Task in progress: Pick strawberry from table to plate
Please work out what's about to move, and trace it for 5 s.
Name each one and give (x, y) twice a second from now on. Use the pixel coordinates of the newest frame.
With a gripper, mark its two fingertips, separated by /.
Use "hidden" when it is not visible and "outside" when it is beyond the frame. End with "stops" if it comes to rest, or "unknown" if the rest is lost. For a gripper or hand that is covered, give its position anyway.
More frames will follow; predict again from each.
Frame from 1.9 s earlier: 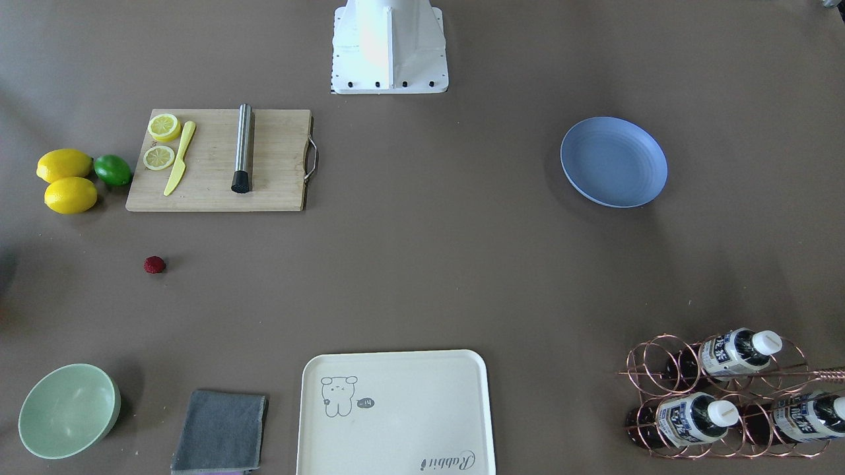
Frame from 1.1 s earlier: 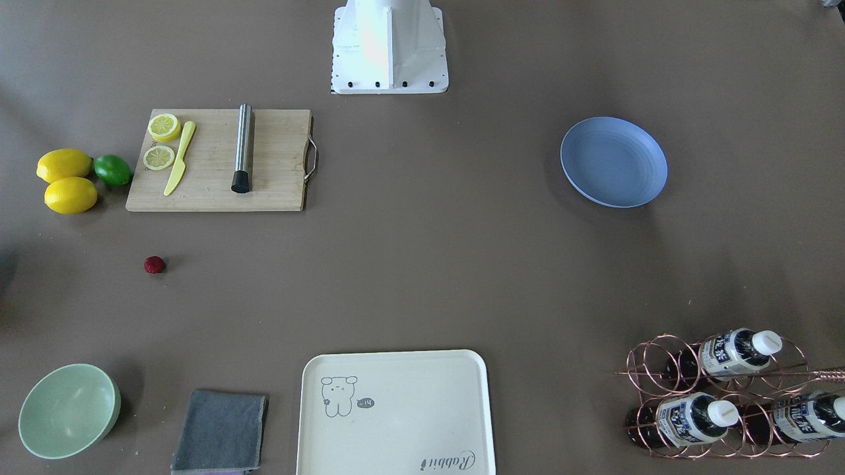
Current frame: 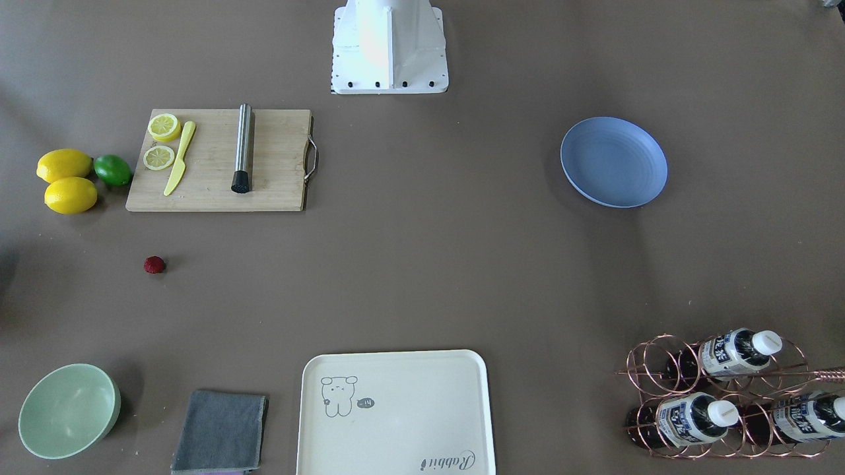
blue plate: (614, 162) (614, 162) (614, 162) (614, 162) (614, 162) (614, 162) (597, 166) (558, 174) (470, 197) (402, 218) (392, 225)
robot's left gripper: outside outside (839, 206)/(793, 186) (752, 200)/(711, 183) (691, 189)/(655, 173) (675, 187)/(646, 172) (653, 182)/(648, 178) (613, 188)/(612, 187) (511, 215)/(510, 214) (445, 232)/(443, 231) (442, 238)/(437, 237)

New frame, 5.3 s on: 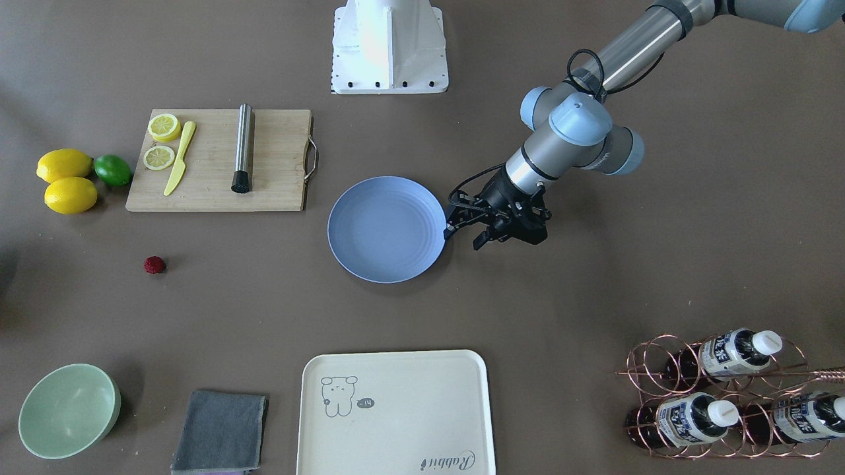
robot's left gripper: (469, 245)/(444, 236) (591, 260)/(551, 240) (750, 269)/(702, 244) outside outside outside outside outside stops
robot's right gripper: outside outside outside (43, 224)/outside (95, 233)/(39, 236) (143, 247)/(91, 247) (163, 267)/(113, 267) (168, 266)/(120, 264) (170, 266)/(128, 263) (173, 265)/(133, 262) (172, 265)/(139, 263)

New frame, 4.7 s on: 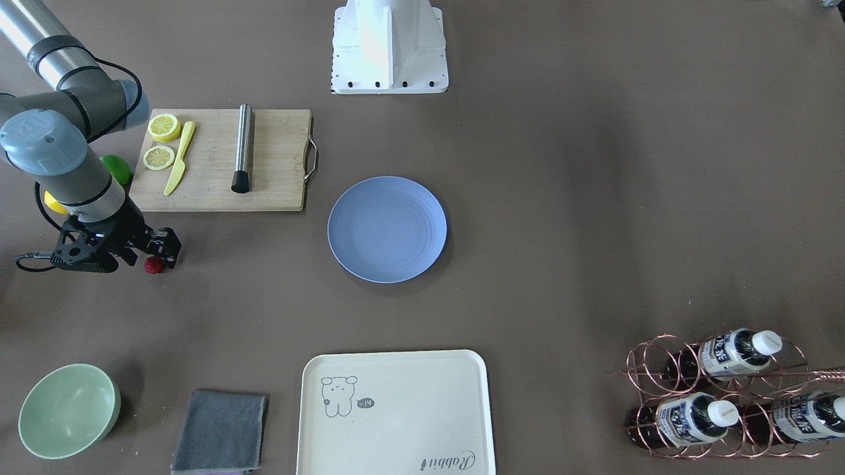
red strawberry: (154, 265) (157, 264) (184, 264) (254, 249) (350, 220) (377, 221) (387, 227) (388, 231) stops
robot's right gripper: (173, 265)/(136, 262) (167, 265)/(149, 264) (187, 266)/(171, 265) (274, 255)/(258, 252) (368, 220)/(352, 218) (391, 222)/(375, 220) (397, 231)/(381, 229) (398, 234)/(383, 232) (399, 236)/(382, 233) (395, 233)/(352, 222) (311, 226)/(258, 213)

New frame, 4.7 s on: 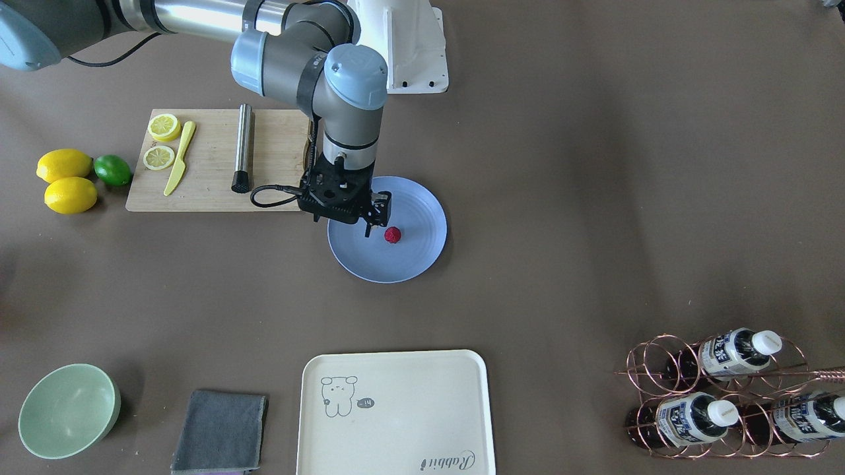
robot's right gripper: (367, 234)/(320, 220) (250, 218)/(191, 210) (95, 216)/(24, 217) outside outside outside stops

